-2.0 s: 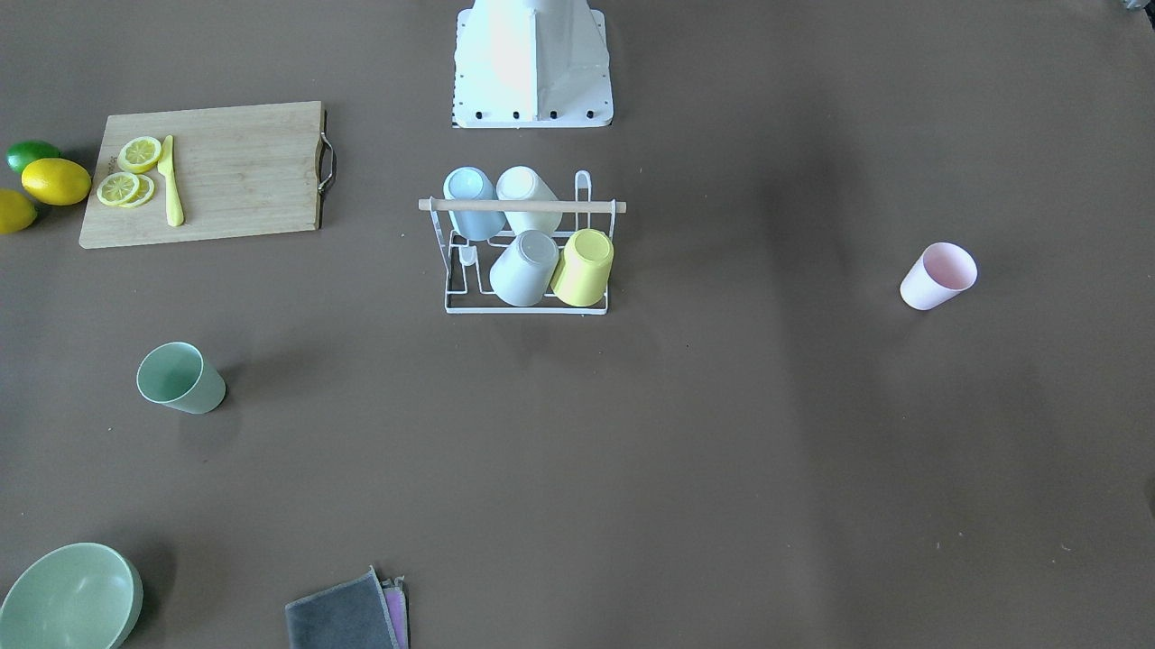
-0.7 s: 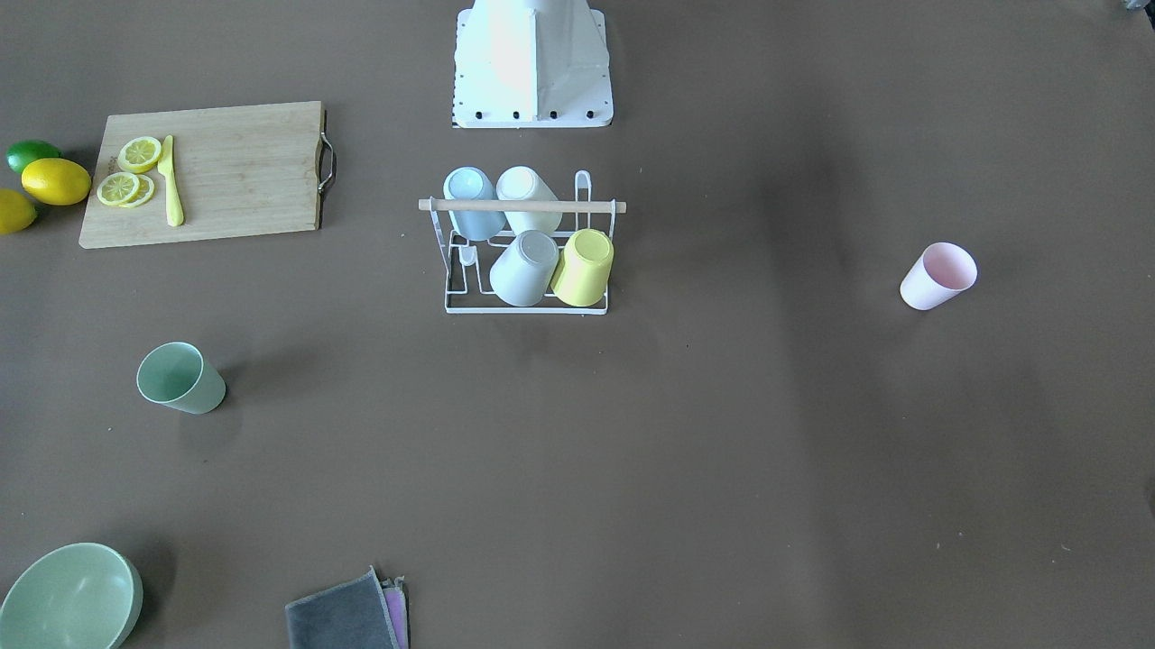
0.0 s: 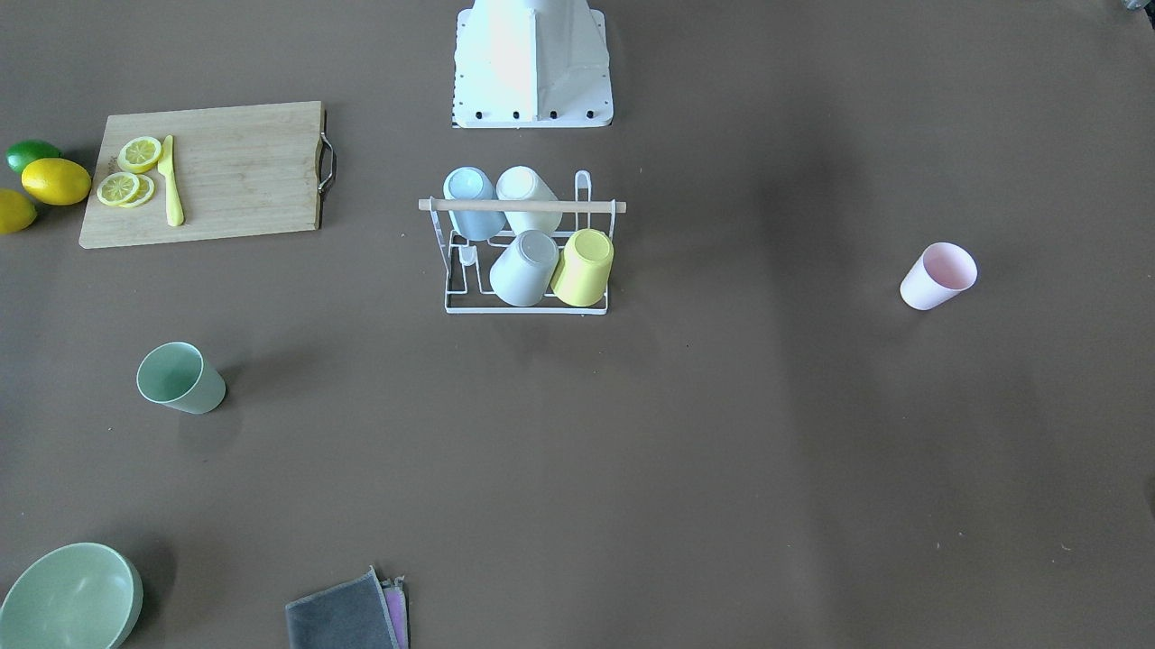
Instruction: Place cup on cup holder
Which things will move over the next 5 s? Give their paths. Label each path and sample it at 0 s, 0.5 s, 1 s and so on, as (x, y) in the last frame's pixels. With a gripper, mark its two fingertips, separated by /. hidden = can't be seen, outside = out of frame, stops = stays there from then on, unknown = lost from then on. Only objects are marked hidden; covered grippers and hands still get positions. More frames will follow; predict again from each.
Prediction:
robot's left gripper: outside outside outside outside outside outside outside/(1130, 249) (1109, 277)/(1027, 276) (1054, 328)/(981, 321) (1001, 348)/(933, 340) (976, 342)/(912, 333)
robot's right gripper: outside outside outside outside (27, 282)/outside (91, 285)/(3, 325) (167, 327)/(87, 375) (239, 346)/(173, 397) (257, 364)/(202, 419) (254, 369)/(211, 427) (242, 366)/(206, 425)

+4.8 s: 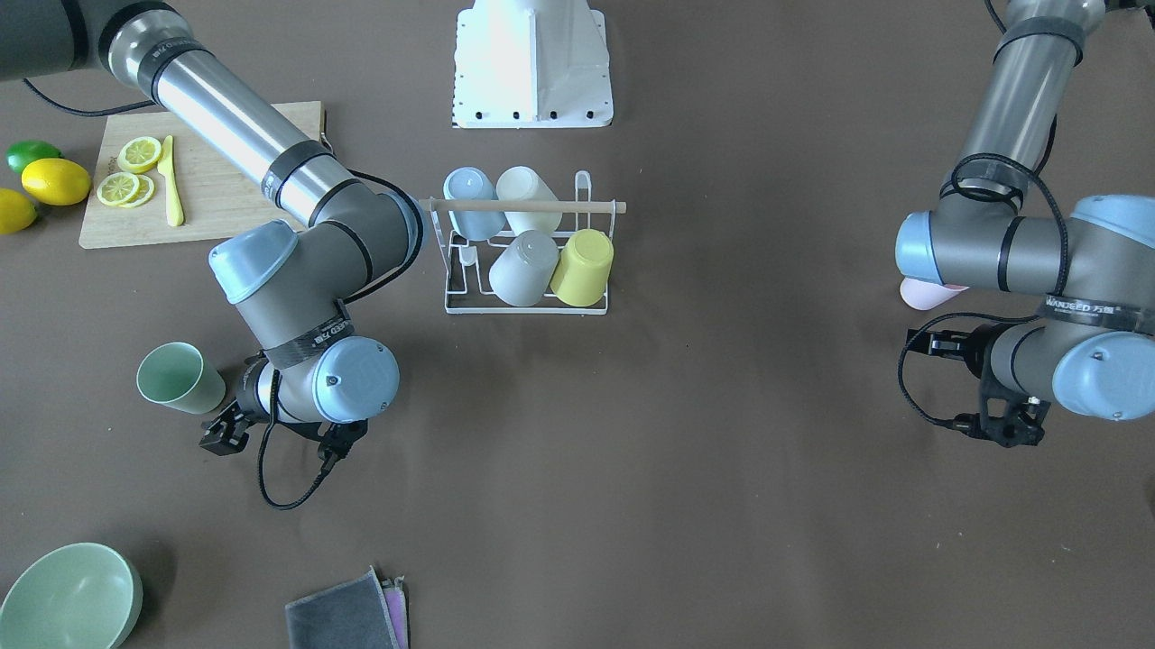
green cup: (180, 379) (176, 377) (172, 376) (168, 375) (161, 374) (145, 376) (123, 379) (106, 367) (91, 348) (88, 329) (87, 311)
pink cup: (938, 276) (938, 276) (938, 276) (938, 276) (938, 276) hidden hidden hidden hidden hidden (1067, 303)
robot's left gripper: (983, 346)/(917, 337) (969, 336)/(905, 327) (968, 322)/(906, 312) (966, 306)/(906, 297) (963, 301)/(904, 293) (959, 297)/(900, 291) (959, 292)/(902, 287) (952, 287)/(907, 284) (966, 266)/(924, 261) (1009, 274)/(965, 266) (1062, 315)/(1011, 297)
robot's right gripper: (252, 367)/(212, 426) (229, 366)/(194, 426) (210, 364)/(177, 424) (199, 360)/(167, 420) (192, 359)/(161, 416) (180, 364)/(157, 406) (156, 373)/(132, 417) (153, 371)/(123, 414) (141, 347)/(104, 390) (152, 333)/(117, 376) (139, 317)/(106, 361)

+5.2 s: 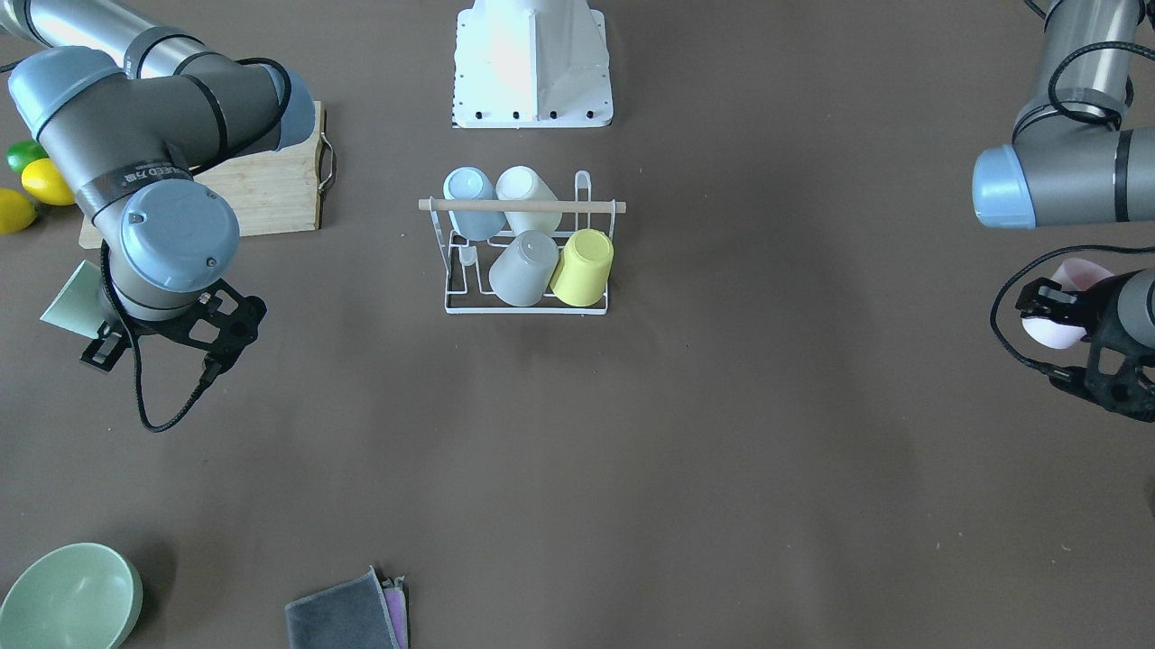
green cup: (87, 305) (72, 299) (71, 295) (94, 294) (129, 262) (178, 192) (247, 172) (332, 194) (418, 216) (465, 229) (473, 236)
pink cup: (1067, 303) (1086, 350) (1072, 382) (999, 388) (912, 362) (808, 298) (731, 239) (675, 186) (619, 132) (596, 116) (594, 130)
robot's left gripper: (1082, 333)/(1028, 311) (1118, 386)/(1058, 360) (1109, 430)/(1045, 406) (1029, 457)/(964, 426) (931, 407)/(871, 364) (811, 342)/(759, 297) (749, 268)/(698, 224) (672, 192)/(629, 146) (616, 147)/(580, 102) (598, 136)/(564, 94) (606, 152)/(570, 113)
robot's right gripper: (141, 307)/(109, 352) (137, 291)/(103, 336) (80, 333)/(46, 378) (90, 341)/(55, 387) (195, 240)/(167, 294) (247, 168)/(216, 227) (345, 140)/(310, 197) (462, 134)/(429, 189) (492, 198)/(462, 251) (518, 220)/(490, 268) (524, 227)/(497, 271)

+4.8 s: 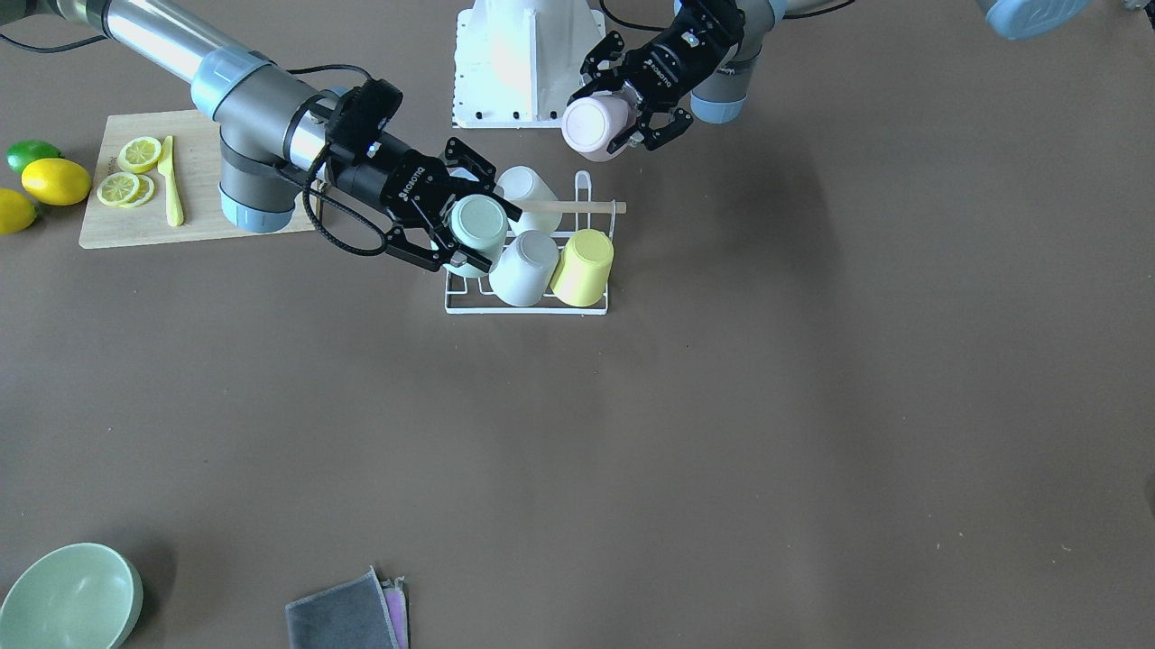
green cup: (473, 233) (473, 239) (472, 248) (470, 256) (469, 264) (468, 269) stops
pink cup: (597, 124) (591, 138) (587, 150) (584, 163) (582, 175) (584, 184) (587, 193) stops
robot's left gripper: (604, 147)/(569, 107) (600, 160)/(563, 121) (590, 182)/(552, 145) (589, 191)/(551, 156) (590, 197)/(552, 162) (605, 201)/(553, 157) (625, 179)/(563, 128) (685, 244)/(611, 191) (843, 382)/(770, 319) (1033, 458)/(949, 420) outside/(1088, 391)
robot's right gripper: (523, 224)/(496, 269) (521, 230)/(496, 274) (518, 232)/(494, 275) (519, 230)/(495, 273) (522, 217)/(491, 273) (524, 208)/(490, 270) (544, 191)/(509, 252) (562, 154)/(528, 211) (515, 169)/(473, 219) (391, 219)/(329, 263) (235, 237)/(163, 269)

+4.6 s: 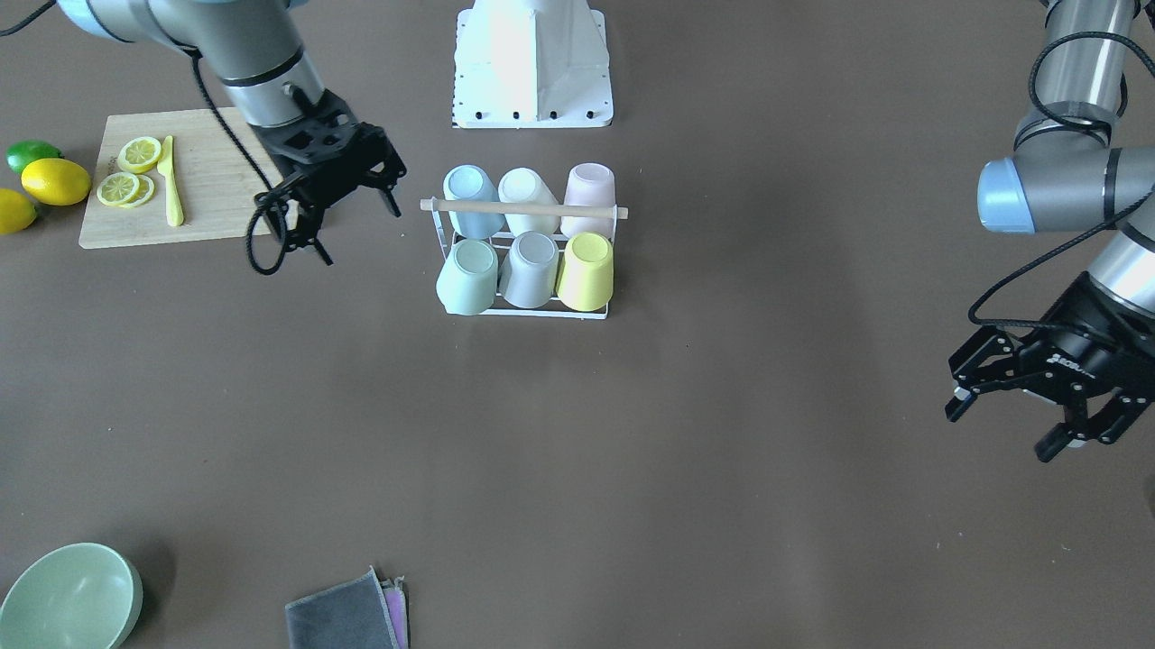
robot's left gripper: (1075, 452)/(987, 422) outside/(1113, 372) outside/(1151, 304) outside/(1145, 277) outside outside outside outside outside stops
robot's right gripper: (345, 227)/(278, 268) (190, 249)/(114, 275) outside outside outside outside stops

